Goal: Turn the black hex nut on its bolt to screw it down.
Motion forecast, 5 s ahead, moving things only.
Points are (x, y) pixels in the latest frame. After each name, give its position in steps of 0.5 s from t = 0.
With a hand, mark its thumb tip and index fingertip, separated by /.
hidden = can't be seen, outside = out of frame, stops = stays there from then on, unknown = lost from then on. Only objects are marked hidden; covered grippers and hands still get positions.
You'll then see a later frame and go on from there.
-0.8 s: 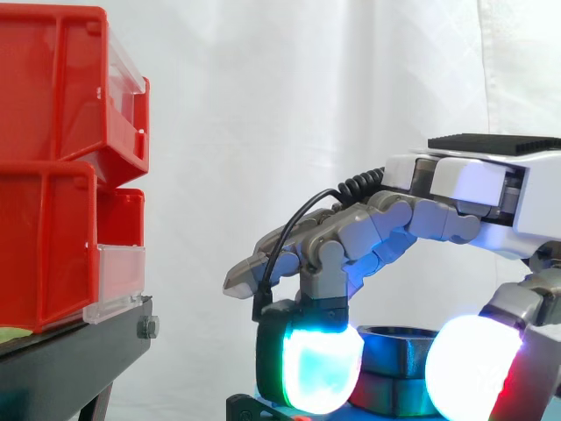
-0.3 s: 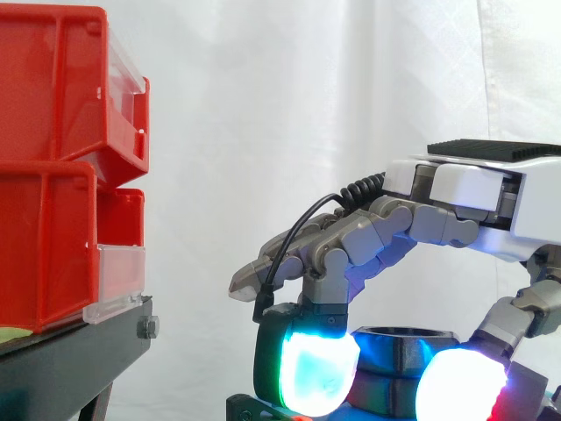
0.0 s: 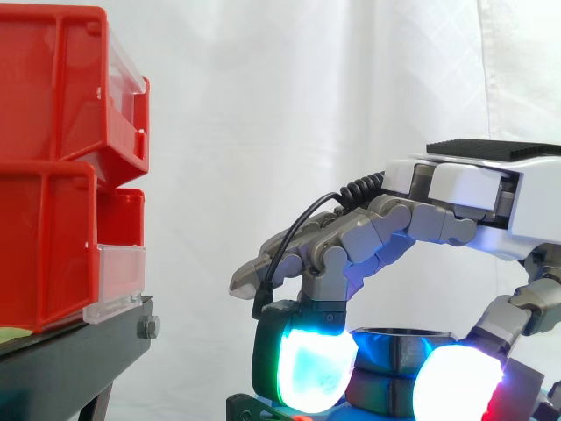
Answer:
five-fingered robot hand: (437, 396)/(324, 384) (434, 392)/(323, 381) (435, 388)/(321, 376) (447, 370)/(315, 356) (454, 298)/(328, 300) (513, 245)/(447, 246) (559, 172)/(548, 173) (559, 146)/(525, 149) (559, 127)/(469, 130) (559, 96)/(447, 92) (559, 92)/(444, 82)

